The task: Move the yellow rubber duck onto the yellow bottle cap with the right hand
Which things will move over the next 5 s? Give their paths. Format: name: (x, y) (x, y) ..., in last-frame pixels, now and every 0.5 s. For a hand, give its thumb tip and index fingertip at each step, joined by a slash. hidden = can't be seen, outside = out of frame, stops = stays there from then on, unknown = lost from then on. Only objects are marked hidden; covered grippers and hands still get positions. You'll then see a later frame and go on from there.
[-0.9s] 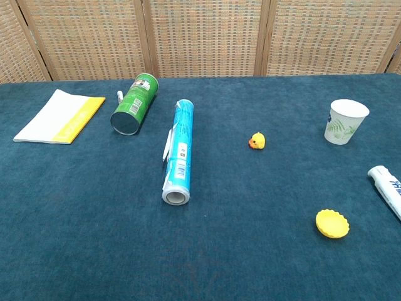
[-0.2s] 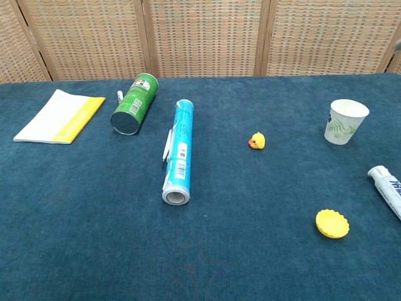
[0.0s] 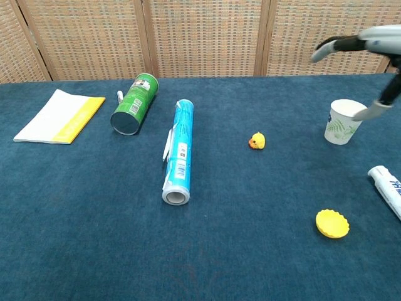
yellow rubber duck: (257, 141) (257, 141) (257, 141) (257, 141) (256, 138) (271, 141) (311, 184) (328, 209) (333, 218) (334, 222) (334, 223)
right robot hand: (353, 119)/(313, 60) (273, 134)/(255, 112) (264, 144)/(251, 130) (260, 149)/(249, 135) (258, 147)/(249, 134) (276, 152)/(261, 138) (320, 196)/(298, 181) (339, 221)/(315, 205) (344, 229)/(318, 214) (350, 221)/(297, 185) outside

